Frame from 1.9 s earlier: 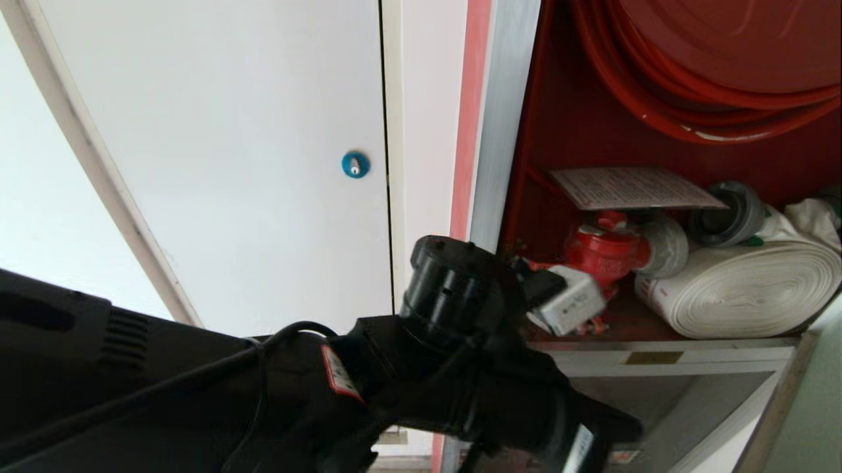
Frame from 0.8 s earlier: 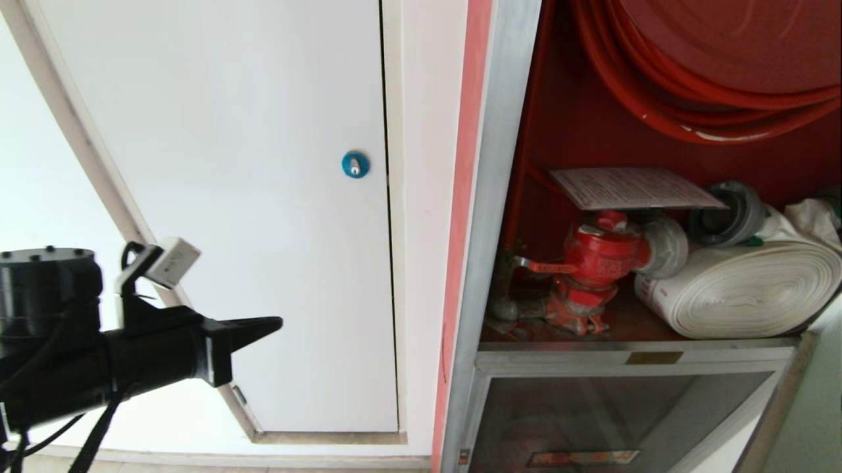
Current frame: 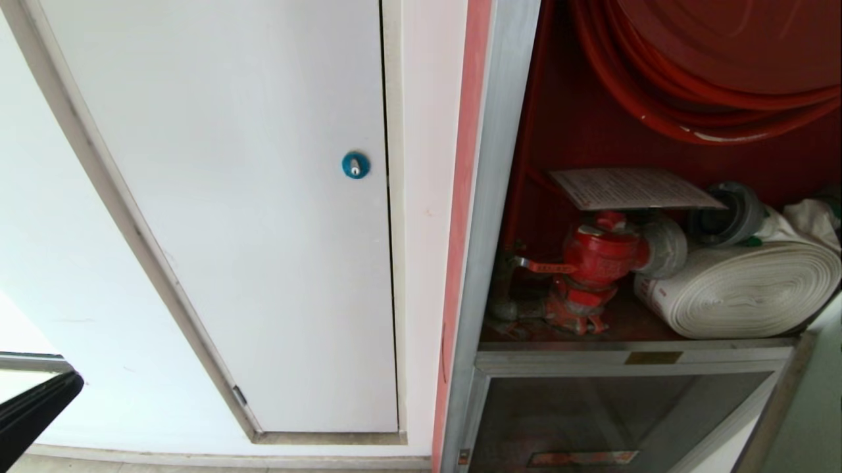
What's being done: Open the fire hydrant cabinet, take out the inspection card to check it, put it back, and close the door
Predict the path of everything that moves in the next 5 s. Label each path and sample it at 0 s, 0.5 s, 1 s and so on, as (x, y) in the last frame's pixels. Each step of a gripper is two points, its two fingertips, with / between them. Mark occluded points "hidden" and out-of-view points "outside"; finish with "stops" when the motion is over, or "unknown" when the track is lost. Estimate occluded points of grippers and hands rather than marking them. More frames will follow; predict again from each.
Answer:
metal-framed glass cabinet door: (810, 401) (810, 401) (810, 401) (810, 401) (810, 401) (790, 358) (757, 287) (719, 216) (700, 170) stops

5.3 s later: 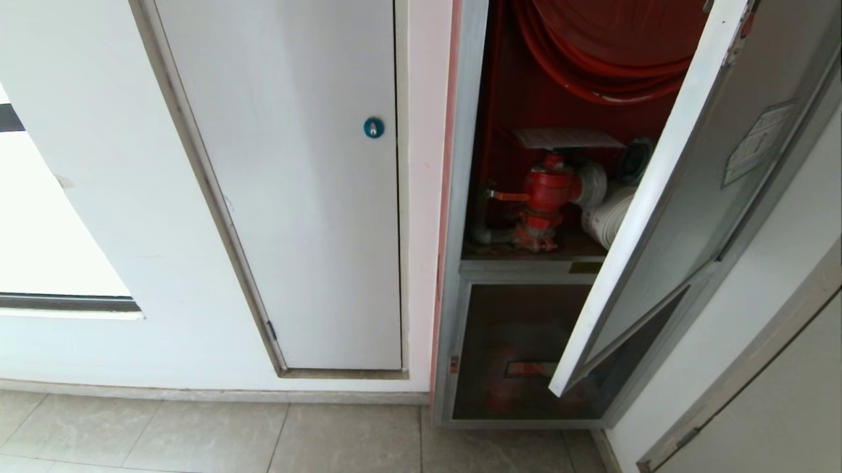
right gripper: outside outside outside outside outside outside (799, 375)/(806, 366) (735, 345)/(740, 336) (703, 281)/(708, 272) (666, 213)/(670, 205) (622, 190)/(630, 181)

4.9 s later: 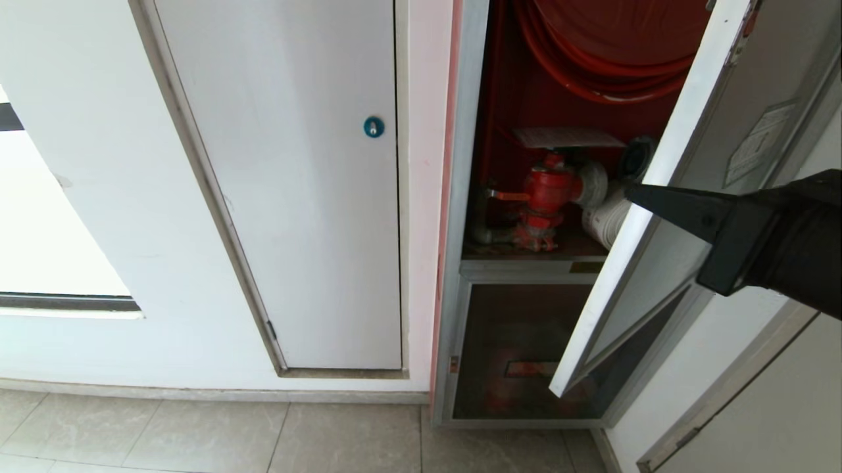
metal-framed glass cabinet door: (704, 168) (704, 168) (704, 168) (704, 168) (704, 168) (707, 170) (710, 173) (719, 187) (729, 202) (744, 236) (757, 259)
right gripper: (625, 194)/(630, 187) (603, 161)/(632, 149) (600, 137)/(632, 133) (609, 130)/(623, 125) (611, 132)/(621, 127) (619, 134)/(627, 127) (626, 135)/(633, 127) (646, 135)/(652, 127) (667, 135)/(674, 127) (702, 142)/(708, 133) (735, 147)/(742, 137)

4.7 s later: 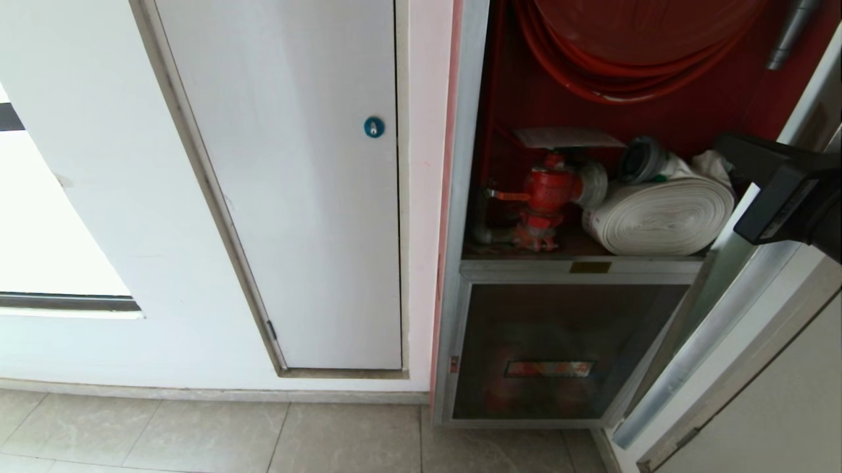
metal-framed glass cabinet door: (753, 251) (762, 267) (769, 278) (775, 285) (780, 291) (784, 297) (787, 300) (790, 303) (793, 302) (794, 299) (795, 296)
right gripper: (714, 145)/(721, 135) (752, 149)/(760, 139) (775, 151)/(783, 141) outside outside outside outside outside outside outside outside

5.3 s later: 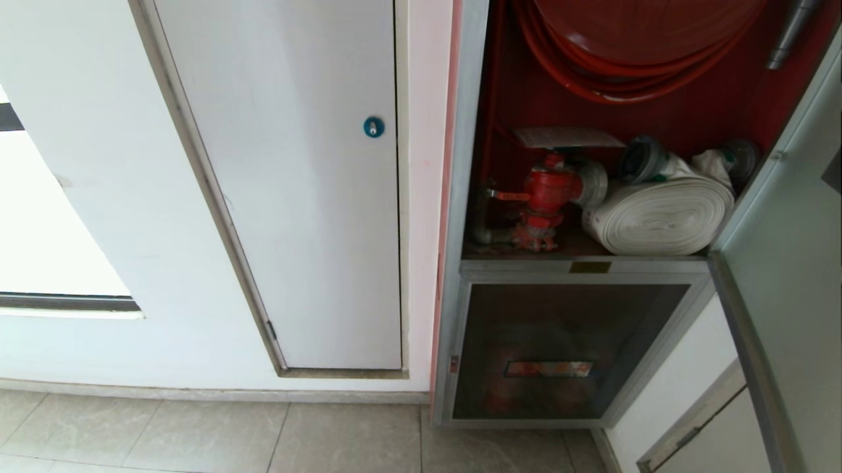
metal-framed glass cabinet door: (796, 294) (796, 290) (797, 285) (797, 278) (797, 268) (797, 259) (797, 252) (797, 246) stops

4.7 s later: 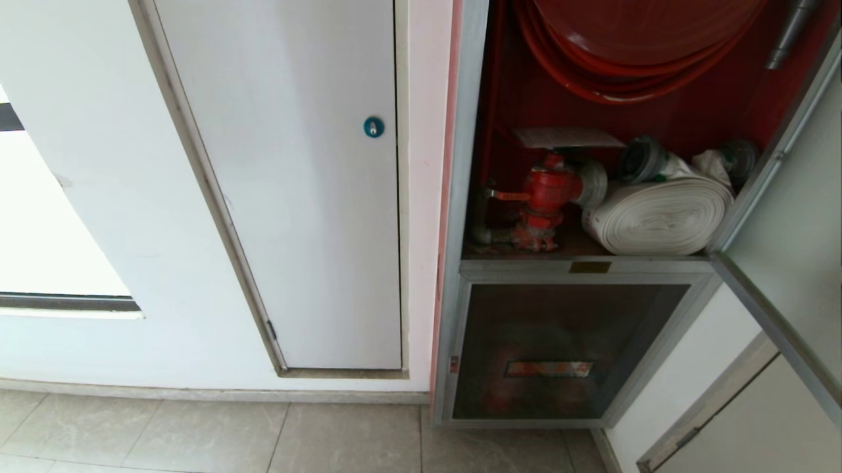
metal-framed glass cabinet door: (797, 244) (797, 244) (797, 244) (797, 244) (797, 244) (797, 244) (803, 263) (814, 297) (826, 331) hidden hidden

